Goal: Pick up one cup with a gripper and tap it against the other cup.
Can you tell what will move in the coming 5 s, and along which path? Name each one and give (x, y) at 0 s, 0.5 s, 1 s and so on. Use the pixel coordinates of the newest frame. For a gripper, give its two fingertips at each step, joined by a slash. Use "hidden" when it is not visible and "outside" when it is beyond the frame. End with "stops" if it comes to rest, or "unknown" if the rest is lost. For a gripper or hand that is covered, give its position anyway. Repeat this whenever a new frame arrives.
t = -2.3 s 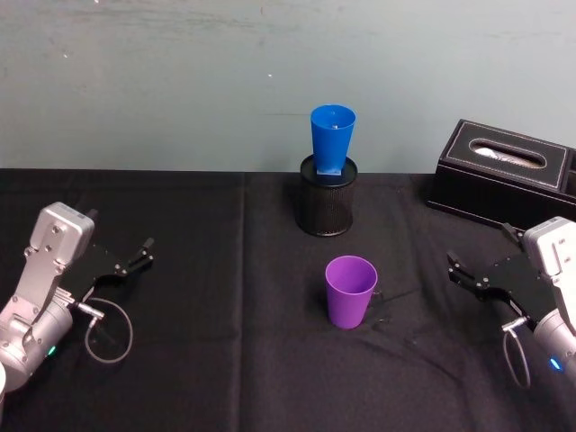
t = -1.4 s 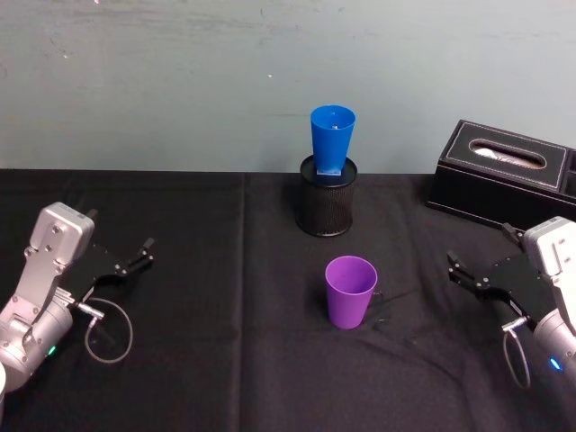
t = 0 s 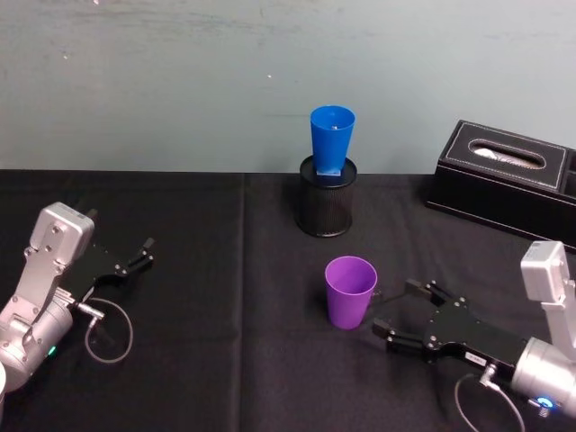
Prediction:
purple plastic cup: (349, 291) (349, 291) (349, 291) (349, 291) (349, 291) (350, 283) (351, 273) (357, 247) (359, 223) (358, 210) (358, 207)
robot's right gripper: (374, 328)/(406, 288) (356, 322)/(387, 284) (340, 311)/(371, 275) (330, 303)/(362, 268) (329, 303)/(360, 268) (332, 298)/(356, 271) (334, 287)/(358, 261) (338, 250)/(364, 225) (341, 227)/(367, 202) (339, 213)/(366, 188) (337, 207)/(364, 182)

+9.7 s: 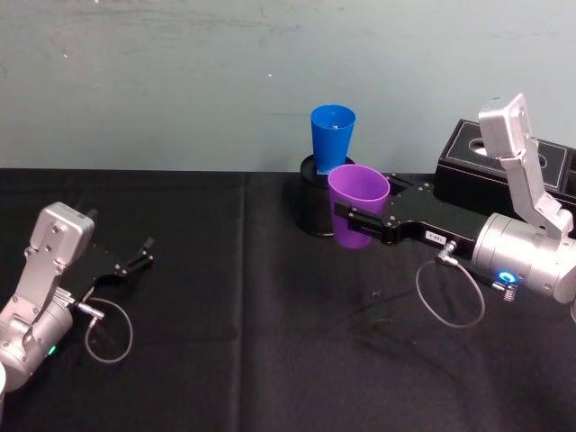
purple plastic cup: (356, 204) (356, 204) (356, 204) (358, 200) (344, 176) (338, 153) (339, 140) (339, 135) (338, 131) (337, 127) (338, 124)
robot's right gripper: (338, 208)/(364, 183) (338, 208)/(364, 183) (338, 208)/(364, 183) (341, 204)/(368, 181) (321, 172)/(348, 151) (318, 148)/(345, 131) (321, 136)/(348, 121) (323, 129)/(351, 114) (320, 128)/(347, 112) (319, 124)/(347, 108) (319, 122)/(346, 105)

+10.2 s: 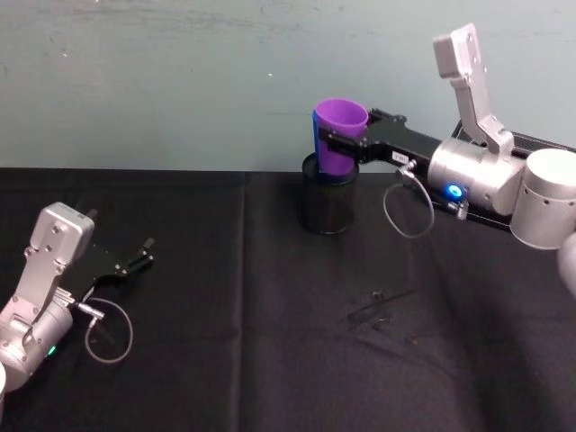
purple plastic cup: (339, 135) (346, 161) (350, 199) (349, 232) (345, 257) (341, 277) (338, 286) (338, 289) stops
robot's right gripper: (322, 136)/(349, 119) (327, 163)/(353, 142) (335, 207)/(358, 180) (333, 241)/(354, 213) (329, 268)/(349, 239) (325, 289)/(343, 260) (325, 292)/(342, 265) (324, 297)/(342, 269) (323, 299)/(343, 267) (322, 303)/(346, 265) (319, 298)/(343, 258)

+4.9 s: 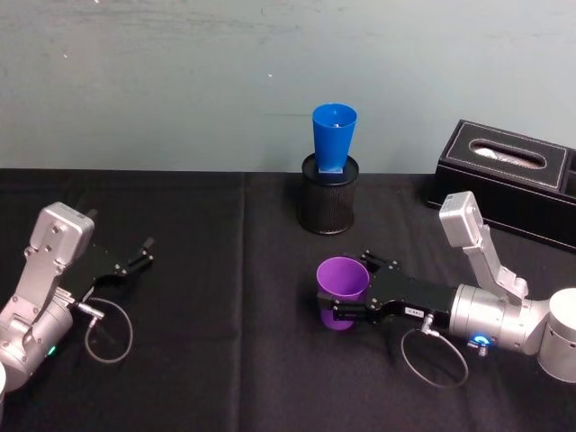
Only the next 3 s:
robot's right gripper: (319, 301)/(343, 261) (326, 267)/(354, 228) (366, 215)/(411, 193) (370, 220)/(417, 201) stops

